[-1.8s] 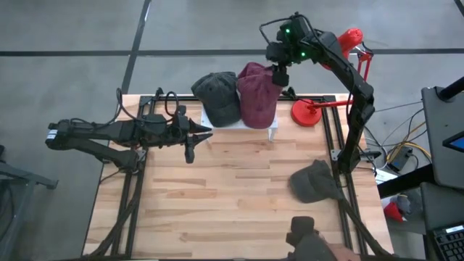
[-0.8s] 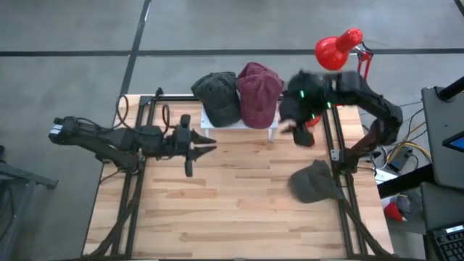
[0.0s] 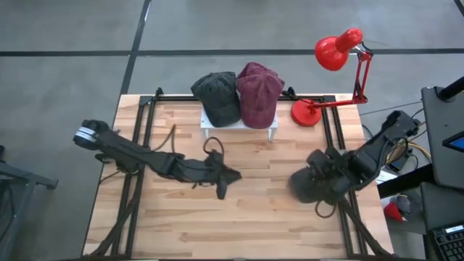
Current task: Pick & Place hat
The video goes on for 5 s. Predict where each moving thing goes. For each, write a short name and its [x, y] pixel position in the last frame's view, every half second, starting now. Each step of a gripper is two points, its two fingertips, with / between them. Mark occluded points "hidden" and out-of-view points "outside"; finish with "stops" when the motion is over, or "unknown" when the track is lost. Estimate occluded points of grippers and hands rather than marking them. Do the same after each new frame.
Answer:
dark gray baseball cap: [315, 182] [315, 182] [315, 182] [315, 182] [315, 182] [315, 181] [315, 181] [315, 181] [315, 181] [313, 181] [298, 184]
robot's left gripper: [240, 172]/[241, 176] [247, 189]/[248, 193] [243, 198]/[244, 202] [241, 201]/[241, 205] [239, 205]/[239, 209] [238, 207]/[237, 212] stops
robot's right gripper: [301, 176]/[306, 169] [296, 196]/[301, 189] [291, 203]/[298, 198] [294, 200]/[300, 196] [295, 197]/[299, 194] [292, 197]/[292, 197] [289, 194]/[291, 193] [288, 190]/[295, 185] [296, 189]/[303, 184] [298, 188]/[303, 185] [296, 191]/[296, 190]

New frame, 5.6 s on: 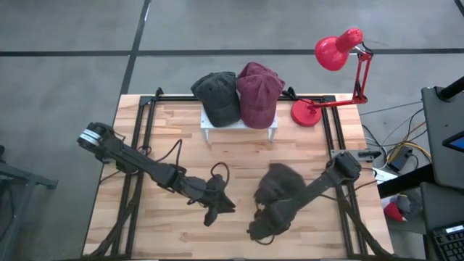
dark gray baseball cap: [281, 187] [252, 178] [231, 163] [228, 131] [210, 105] [237, 58] [280, 71] [341, 50] [361, 22] [325, 41] [283, 66]
robot's left gripper: [235, 207]/[234, 211] [219, 184]/[219, 188] [202, 179]/[201, 183] [198, 170]/[197, 173] [179, 133]/[177, 137] [184, 145]/[183, 149] [200, 159]/[199, 163] [196, 155]/[194, 158] [199, 158]/[198, 162] [191, 150]/[188, 154] [177, 106]/[178, 113]
robot's right gripper: [274, 196]/[275, 196] [254, 192]/[254, 192] [243, 185]/[243, 185] [243, 156]/[243, 156] [244, 115]/[245, 114] [252, 102]/[253, 102] [307, 115]/[308, 115] [336, 123]/[336, 123] [370, 74]/[370, 73] [364, 73]/[365, 73] [309, 99]/[310, 98]

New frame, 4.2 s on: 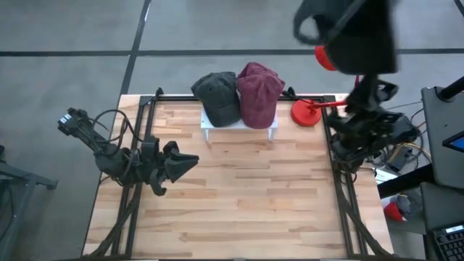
dark gray baseball cap: [351, 25] [308, 51] [266, 76] [245, 88] [231, 96] [221, 103] [223, 100] [225, 96] [227, 85] [235, 72] [220, 87]
robot's left gripper: [199, 158]/[198, 162] [172, 130]/[168, 135] [187, 88]/[191, 95] [211, 66]/[217, 72] [207, 42]/[214, 47] [203, 34]/[209, 38] [197, 38]/[204, 43] [170, 24]/[178, 28] [156, 26]/[164, 29] [160, 39]/[167, 41] [153, 76]/[156, 82]
robot's right gripper: [372, 69]/[373, 69] [337, 84]/[337, 84] [303, 104]/[303, 103] [296, 113]/[297, 113] [274, 131]/[274, 131] [263, 133]/[263, 133] [269, 126]/[269, 125] [272, 124]/[272, 123] [269, 119]/[269, 119] [278, 110]/[279, 110] [258, 123]/[258, 123]

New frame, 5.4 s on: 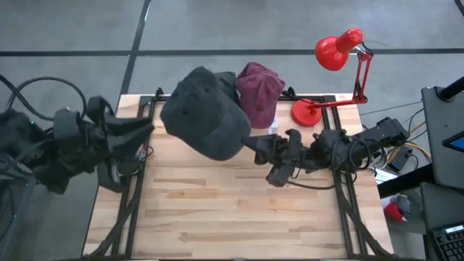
dark gray baseball cap: [204, 114] [204, 132] [205, 133] [205, 135] [205, 138] [206, 142] stops
robot's left gripper: [151, 117]/[153, 125] [139, 169]/[139, 184] [189, 173]/[180, 184] [153, 96]/[150, 106] [155, 95]/[157, 99] [176, 109]/[179, 113] [170, 99]/[170, 104] [177, 109]/[178, 114] [186, 117]/[184, 126] [180, 112]/[178, 120] [178, 108]/[176, 118]
robot's right gripper: [243, 140]/[243, 140] [243, 156]/[244, 156] [244, 157]/[244, 157] [244, 158]/[244, 158] [245, 161]/[245, 161] [246, 164]/[246, 164] stops

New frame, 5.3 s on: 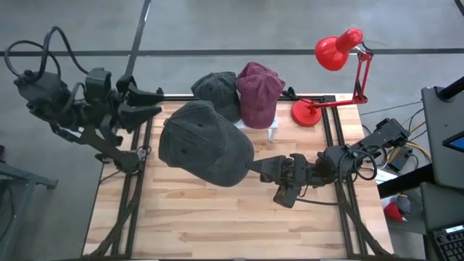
dark gray baseball cap: [205, 143] [205, 144] [205, 145] [205, 145] [201, 145] [196, 143] [191, 141] [188, 140] [192, 140] [215, 145] [222, 139]
robot's left gripper: [166, 98]/[164, 110] [172, 105]/[169, 115] [181, 115]/[178, 127] [182, 118]/[179, 129] [194, 127]/[192, 138] [191, 130]/[190, 132] [188, 129]/[187, 131] [184, 132]/[184, 134] [191, 135]/[191, 137] [221, 144]/[220, 147] [226, 138]/[226, 140]
robot's right gripper: [246, 165]/[247, 165] [246, 166]/[247, 166] [245, 167]/[245, 167] [245, 167]/[245, 167] [245, 167]/[245, 167] [245, 168]/[245, 168] [238, 159]/[240, 157] [232, 150]/[234, 141] [250, 169]/[245, 165] [261, 162]/[259, 160] [281, 148]/[280, 146]

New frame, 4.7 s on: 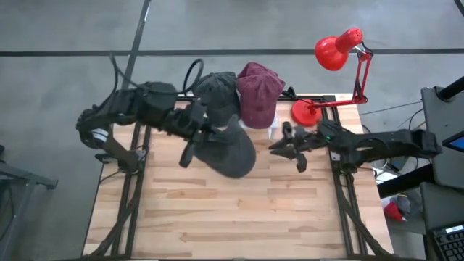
dark gray baseball cap: [224, 148] [220, 133] [220, 119] [218, 108] [218, 103] [219, 102] [218, 102] [217, 99] [216, 96] stops
robot's left gripper: [228, 141]/[228, 143] [223, 128]/[222, 130] [218, 101]/[217, 103] [220, 99]/[219, 101] [219, 95]/[219, 96] [222, 88]/[222, 89] [222, 86]/[221, 89] [217, 77]/[217, 86] [210, 64]/[212, 72] [211, 66]/[213, 75] [207, 63]/[209, 71]
robot's right gripper: [268, 152]/[267, 149] [283, 147]/[283, 146] [283, 148]/[283, 147] [282, 144]/[282, 144] [282, 144]/[282, 143] [282, 144]/[282, 143] [282, 144]/[282, 143] [282, 147]/[282, 146] stops

